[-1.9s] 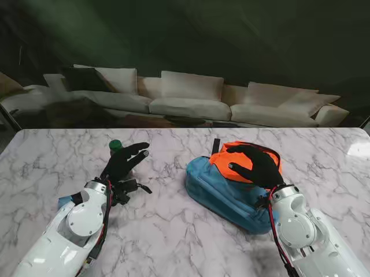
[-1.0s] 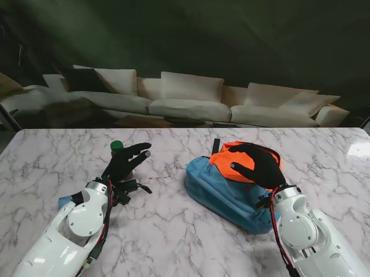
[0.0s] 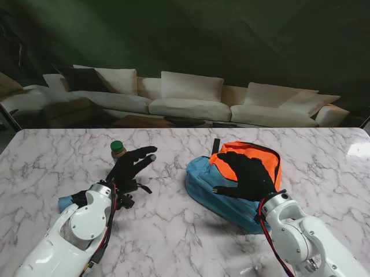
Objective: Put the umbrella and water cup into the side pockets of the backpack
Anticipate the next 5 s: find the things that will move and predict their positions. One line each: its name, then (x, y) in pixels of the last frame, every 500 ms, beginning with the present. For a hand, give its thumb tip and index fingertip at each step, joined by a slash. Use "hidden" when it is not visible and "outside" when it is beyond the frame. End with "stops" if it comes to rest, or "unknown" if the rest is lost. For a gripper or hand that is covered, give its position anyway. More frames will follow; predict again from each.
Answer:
orange and blue backpack: (235, 186) (235, 186) (230, 184) (226, 182) (210, 194) (202, 201) stops
right robot hand: (213, 190)/(217, 155) (202, 203)/(212, 170) (207, 199)/(209, 172) (213, 195)/(206, 174) (195, 219)/(188, 199) (186, 232)/(179, 205) (192, 199)/(186, 174) (195, 171)/(191, 149) (200, 162)/(200, 140) (208, 166)/(213, 142) (204, 169)/(211, 147)

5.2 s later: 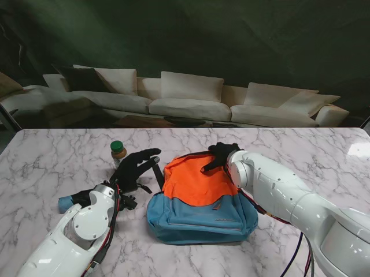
orange and blue backpack: (202, 201) (201, 203) (198, 204) (201, 193) (202, 182) (202, 183) (203, 173) (202, 165) (201, 165) (200, 167) (200, 170)
left robot hand: (158, 159)/(161, 151) (159, 160)/(162, 152) (160, 160)/(162, 152) (159, 160)/(163, 152) (159, 160)/(163, 151) (158, 157)/(162, 144) (162, 156)/(165, 130) (174, 163)/(174, 120) (183, 156)/(180, 112) (183, 149)/(180, 107) (185, 148)/(185, 114)
right robot hand: (202, 170)/(209, 148) (206, 167)/(203, 153) (206, 163)/(202, 152) (213, 147)/(209, 136) (213, 134)/(211, 123) (217, 138)/(215, 127) (218, 134)/(215, 123) (214, 134)/(210, 124) (211, 135)/(208, 127) (208, 139)/(204, 131) (205, 142)/(202, 132)

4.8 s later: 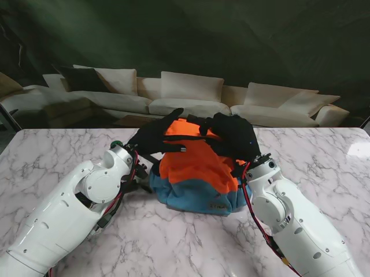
orange and blue backpack: (200, 168) (201, 172) (202, 175) (201, 176) (201, 178) (205, 180) stops
left robot hand: (186, 149)/(183, 109) (183, 145)/(188, 124) (183, 149)/(184, 130) (184, 153)/(185, 134) (188, 156)/(188, 137) (169, 164)/(173, 143) (161, 180)/(163, 168) (165, 190)/(167, 177) (169, 196)/(171, 182) (160, 189)/(164, 172) (144, 174)/(150, 153)
right robot hand: (206, 141)/(202, 132) (202, 145)/(202, 130) (205, 162)/(206, 122) (201, 161)/(210, 122) (207, 157)/(212, 134) (213, 158)/(217, 136) (215, 160)/(218, 138) (215, 160)/(219, 138) stops

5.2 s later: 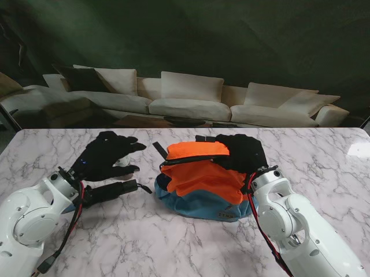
green-capped drink bottle: (121, 161) (121, 161) (121, 161) (121, 161) (121, 161) (121, 161) (123, 159) (128, 155) (125, 158) (121, 160) (131, 160)
left robot hand: (139, 169)/(146, 147) (114, 160)/(116, 131) (105, 176)/(102, 143) (113, 183)/(108, 153) (120, 185)/(114, 157) (126, 178)/(117, 151) (131, 172)/(123, 154) (135, 168)/(132, 154) (131, 172)/(128, 156) (128, 176)/(123, 158) (138, 177)/(133, 158)

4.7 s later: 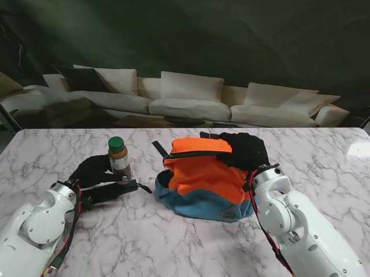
green-capped drink bottle: (120, 161) (141, 159) (159, 157) (164, 154) (169, 156) (168, 161) (167, 165) (166, 170) (166, 169) (168, 169) (169, 173)
left robot hand: (127, 178)/(121, 159) (148, 177)/(143, 158) (166, 175)/(160, 156) (171, 172)/(167, 154) (176, 176)/(170, 156) (173, 179)/(169, 158) (171, 182)/(168, 160) (166, 186)/(164, 163) (164, 177)/(161, 149) (166, 173)/(163, 150) (165, 179)/(166, 161)

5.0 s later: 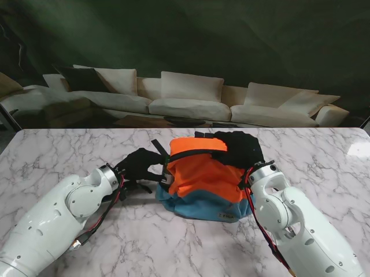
orange and blue backpack: (203, 179) (204, 179) (203, 178) (203, 178) (202, 178) (203, 181) (204, 182) (201, 181) (194, 185) (195, 188) (202, 187)
green-capped drink bottle: (169, 173) (169, 171) (169, 170) (168, 170) (167, 168) (166, 165) (165, 164) hidden hidden hidden hidden
left robot hand: (165, 179)/(166, 161) (160, 164)/(164, 138) (169, 158)/(177, 119) (183, 160)/(195, 117) (185, 152)/(195, 128) (183, 148)/(193, 133) (182, 147)/(191, 133) (184, 143)/(193, 129) (191, 141)/(200, 127) stops
right robot hand: (210, 155)/(213, 134) (211, 154)/(214, 133) (211, 151)/(214, 131) (209, 151)/(213, 132) (203, 159)/(209, 137) (212, 169)/(211, 144) (239, 165)/(233, 147) (236, 183)/(231, 161) (214, 197)/(216, 172) (228, 187)/(223, 162) (238, 171)/(238, 130)

